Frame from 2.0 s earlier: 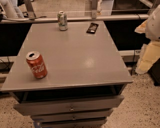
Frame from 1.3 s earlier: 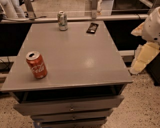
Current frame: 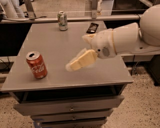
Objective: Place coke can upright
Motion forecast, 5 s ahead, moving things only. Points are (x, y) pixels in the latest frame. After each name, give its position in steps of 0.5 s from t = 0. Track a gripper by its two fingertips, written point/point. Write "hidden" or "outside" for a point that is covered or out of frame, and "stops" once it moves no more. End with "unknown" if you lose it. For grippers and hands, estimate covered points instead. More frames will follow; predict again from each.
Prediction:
red Coca-Cola can: (37, 65) (37, 65) (37, 65) (37, 65) (37, 65) (37, 65) (37, 65) (37, 64) (41, 59) (47, 51) (49, 46)
robot gripper: (68, 68)/(82, 37) (62, 66)/(78, 35) (59, 67)/(76, 35) (52, 72)/(68, 42) (45, 76)/(60, 46) (38, 80)/(53, 49) (33, 83)/(47, 52) (32, 77)/(42, 56) (36, 69)/(44, 53) (43, 61)/(50, 46) (46, 56)/(52, 41)

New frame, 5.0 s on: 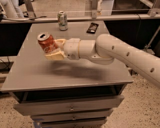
red Coca-Cola can: (49, 46) (44, 47) (35, 44) (35, 45) (36, 44) (45, 36) (47, 32) (46, 31) (45, 29) (45, 26) (47, 28)
robot gripper: (46, 56)/(52, 41) (42, 58)/(46, 41) (36, 55)/(34, 35) (36, 55)/(34, 36) (38, 54)/(34, 34) (47, 44)/(41, 26) (50, 38)/(42, 21) (50, 35)/(41, 19) (49, 32)/(40, 17) (48, 26)/(39, 17) (48, 26)/(39, 21)

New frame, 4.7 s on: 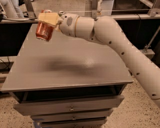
red Coca-Cola can: (46, 25) (47, 29) (49, 33) (50, 37) (51, 42) (53, 47) (53, 48) (53, 48) (52, 49) stops
robot gripper: (48, 24)/(38, 17) (49, 26)/(40, 23) (50, 28)/(41, 30) (51, 30)/(42, 36) (52, 34)/(43, 42) (53, 37)/(45, 48) (53, 39)/(45, 50) (55, 39)/(45, 51) (57, 39)/(44, 56) (63, 37)/(45, 58) (76, 30)/(55, 53)

